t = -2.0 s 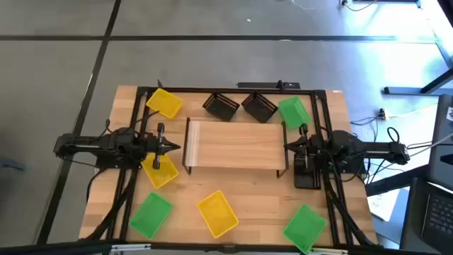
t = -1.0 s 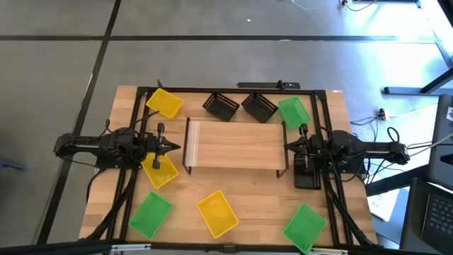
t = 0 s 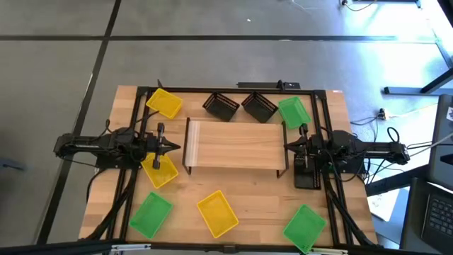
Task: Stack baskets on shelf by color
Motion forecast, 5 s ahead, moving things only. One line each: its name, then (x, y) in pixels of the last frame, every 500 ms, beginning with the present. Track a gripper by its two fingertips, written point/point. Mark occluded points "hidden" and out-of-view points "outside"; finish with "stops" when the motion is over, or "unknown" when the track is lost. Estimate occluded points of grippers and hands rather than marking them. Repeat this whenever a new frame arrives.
robot's left gripper: (181, 147)/(181, 147) (175, 135)/(175, 135) (178, 121)/(178, 121) (169, 132)/(169, 132) (169, 135)/(169, 135) (164, 137)/(167, 138) (159, 145)/(162, 145) (160, 150)/(164, 150) (153, 146)/(156, 147) (155, 144)/(158, 145) (153, 144)/(155, 147)
robot's right gripper: (284, 146)/(284, 146) (285, 145)/(285, 144) (285, 149)/(285, 148) (287, 147)/(287, 146) (300, 142)/(300, 142) (294, 144)/(294, 143) (296, 142)/(296, 141) (307, 138)/(307, 137) stops

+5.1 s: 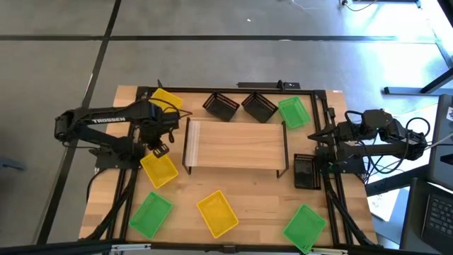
yellow plastic basket: (159, 168) (159, 168) (159, 168) (159, 168) (160, 168) (160, 163) (161, 148) (168, 132) (181, 134) (196, 141) (197, 139)
robot's left gripper: (151, 147)/(153, 149) (148, 150)/(150, 152) (152, 150)/(154, 152) (154, 151)/(156, 153) (155, 151)/(157, 153) (158, 148)/(158, 148) (158, 129)/(158, 129) (161, 111)/(161, 111) (184, 113)/(184, 113) (203, 124)/(203, 124) (204, 118)/(204, 119)

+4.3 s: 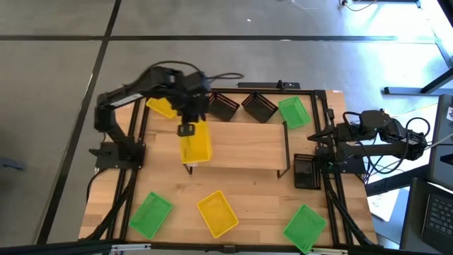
robot's left gripper: (200, 122)/(200, 122) (205, 124)/(205, 124) (204, 118)/(204, 119) (205, 120)/(205, 121) (208, 115)/(208, 117) (206, 100)/(206, 101) (200, 94)/(200, 96) (199, 94)/(199, 96) (198, 94)/(198, 95) (194, 93)/(195, 95) (193, 94)/(194, 95)
robot's right gripper: (306, 139)/(306, 139) (306, 139)/(306, 139) (306, 139)/(306, 139) (306, 139)/(306, 139) (307, 139)/(307, 138) (305, 116)/(305, 116) (302, 103)/(302, 103) (304, 123)/(304, 123) (308, 144)/(308, 144) (309, 150)/(309, 149) (308, 151)/(308, 148)

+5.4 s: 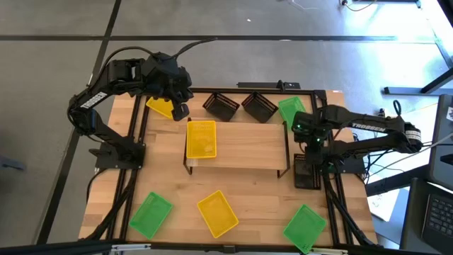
robot's right gripper: (306, 156)/(307, 153) (305, 154)/(306, 151) (302, 157)/(303, 153) (301, 157)/(302, 154) (299, 158)/(300, 155) (299, 159)/(300, 156) (300, 161)/(300, 158) (297, 161)/(297, 158) (297, 159)/(297, 158) (298, 159)/(298, 158) (303, 156)/(303, 156)

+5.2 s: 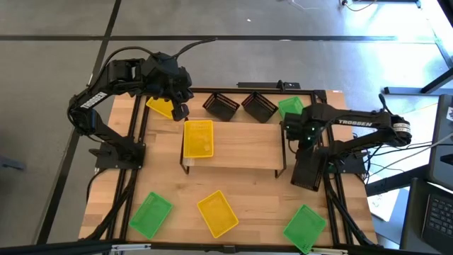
black plastic basket: (308, 171) (306, 159) (304, 145) (305, 123) (306, 101) (269, 103) (248, 131) (242, 139) (236, 144) (233, 145) (233, 145)
robot's left gripper: (194, 94)/(194, 95) (194, 94)/(194, 95) (194, 94)/(194, 95) (194, 94)/(194, 95) (194, 94)/(194, 95) (194, 94)/(194, 95) (194, 96)/(195, 98) (195, 97)/(195, 99) (194, 98)/(195, 99) (195, 103)/(195, 105) (194, 105)/(194, 107)
robot's right gripper: (304, 151)/(304, 151) (304, 138)/(304, 138) (302, 125)/(302, 125) (309, 106)/(309, 106) (312, 86)/(312, 86) (276, 86)/(276, 86) (246, 112)/(246, 112) (234, 124)/(234, 124) (230, 125)/(230, 124) (227, 124)/(226, 120) (243, 131)/(243, 131)

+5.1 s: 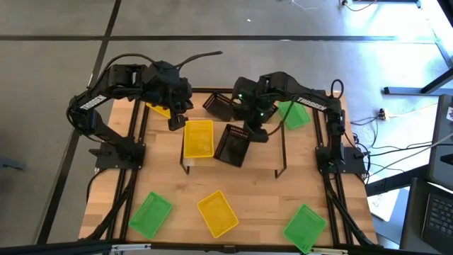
robot's left gripper: (193, 105)/(194, 107) (193, 105)/(193, 107) (193, 105)/(193, 107) (193, 105)/(193, 107) (193, 105)/(193, 107) (192, 101)/(193, 102) (196, 98)/(196, 100) stops
robot's right gripper: (244, 136)/(244, 135) (251, 151)/(251, 151) (252, 143)/(252, 143) (248, 137)/(248, 137) (253, 120)/(253, 120) (282, 89)/(282, 89) (294, 102)/(294, 102) (293, 109)/(296, 107) (289, 119)/(292, 118) stops

